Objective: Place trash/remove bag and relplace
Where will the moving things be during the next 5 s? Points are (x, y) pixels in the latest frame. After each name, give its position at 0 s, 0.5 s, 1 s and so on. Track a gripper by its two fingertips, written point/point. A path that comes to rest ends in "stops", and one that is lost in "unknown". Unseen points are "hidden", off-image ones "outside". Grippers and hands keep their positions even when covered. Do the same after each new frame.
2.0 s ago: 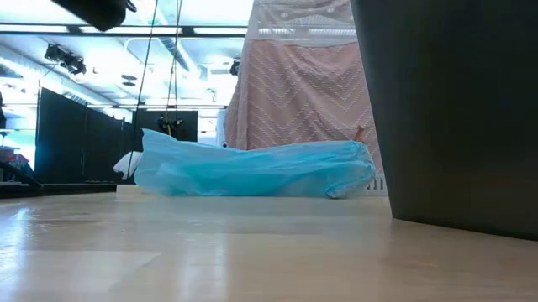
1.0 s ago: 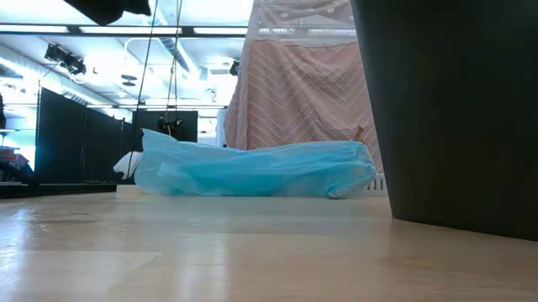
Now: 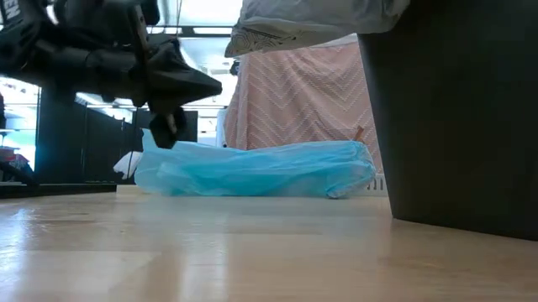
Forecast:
white patterned trash bag: (315, 18) (311, 24) (314, 25) (313, 27) (312, 29) (316, 30) (316, 30) (315, 30) (313, 21) hidden hidden
robot's left gripper: (219, 87)/(219, 84) (206, 36)/(203, 29) (222, 63)/(220, 47) (221, 52)/(215, 33) outside (278, 34)/(272, 20) (279, 36)/(264, 6) (304, 40)/(289, 4) (299, 11)/(298, 10) outside outside

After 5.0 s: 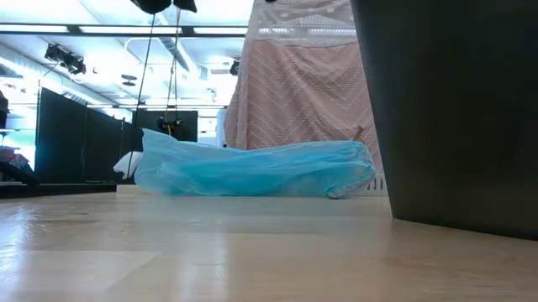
white patterned trash bag: hidden (314, 4) hidden hidden (288, 13) (287, 20) (284, 19) (285, 21) (285, 22) (284, 17) (313, 7)
robot's left gripper: outside outside outside outside outside (253, 36)/(239, 17) (235, 26)/(215, 5) (226, 56)/(210, 31) (231, 58)/(215, 31) (242, 25)/outside outside

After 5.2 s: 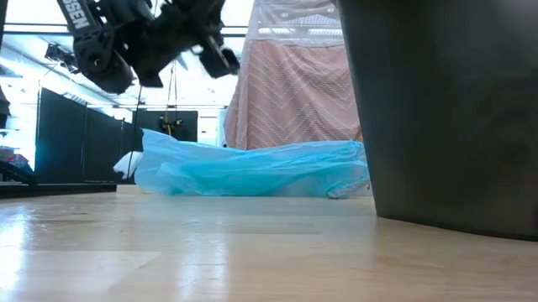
black trash bin: (447, 112) (441, 112) (430, 112) (425, 112) stops
white patterned trash bag: (333, 2) (324, 3) hidden (289, 4) hidden hidden hidden (290, 6) hidden hidden (295, 2)
robot's right gripper: outside (321, 5)/(321, 5) (315, 19)/(315, 19) outside outside outside outside outside outside outside outside

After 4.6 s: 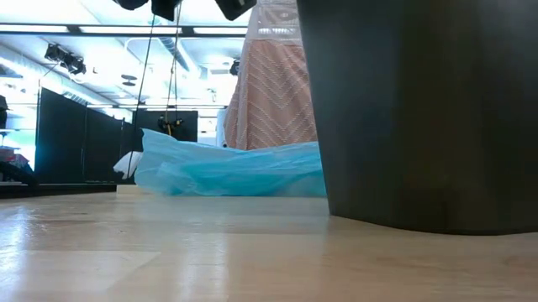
white patterned trash bag: hidden (295, 2) (293, 3) (291, 5) (287, 8) (283, 11) (281, 14) (280, 15) stops
robot's right gripper: outside outside outside outside (289, 16)/(289, 16) (289, 18)/(289, 18) (291, 22)/(291, 22) (294, 29)/(294, 29) (296, 34)/(296, 34) (297, 36)/(297, 36) (298, 38)/(298, 38)

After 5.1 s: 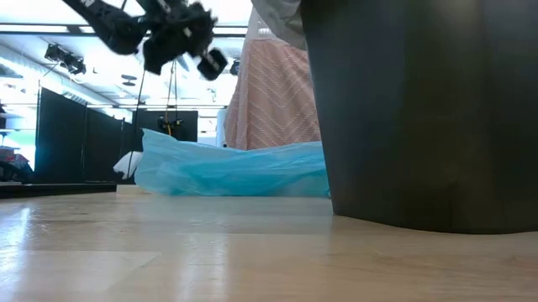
white patterned trash bag: (281, 19) (281, 19) (278, 21) (276, 22) (275, 22) (275, 22) (275, 22) (275, 21) (274, 21) (265, 18) (271, 16)
robot's left gripper: (215, 17)/(210, 11) (214, 59)/(211, 53) (203, 34)/(199, 27) (194, 5)/outside outside outside outside outside outside (211, 8)/(211, 7) (224, 49)/(224, 49)
robot's right gripper: (299, 38)/(299, 38) (298, 40)/(298, 40) (296, 44)/(296, 44) (296, 47)/(296, 47) (296, 46)/(296, 46) (296, 46)/(296, 46) (296, 46)/(296, 46) (296, 46)/(296, 46) (296, 45)/(296, 45) (297, 42)/(297, 42) (286, 26)/(286, 26)

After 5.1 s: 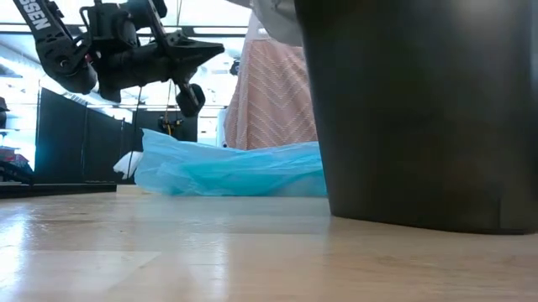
white patterned trash bag: (273, 16) (264, 15) (261, 15) (261, 15) (264, 15) (263, 13) (284, 3) hidden hidden (289, 4) (288, 5)
robot's left gripper: (222, 48)/(222, 47) (173, 24)/(170, 20) (188, 16)/outside (207, 20)/outside outside outside outside outside outside outside outside
robot's right gripper: (283, 17)/(283, 17) (284, 19)/(284, 19) (283, 24)/(283, 24) (283, 23)/(283, 23) (284, 24)/(284, 24) (275, 5)/(275, 5) outside outside outside outside (288, 2)/(288, 2)

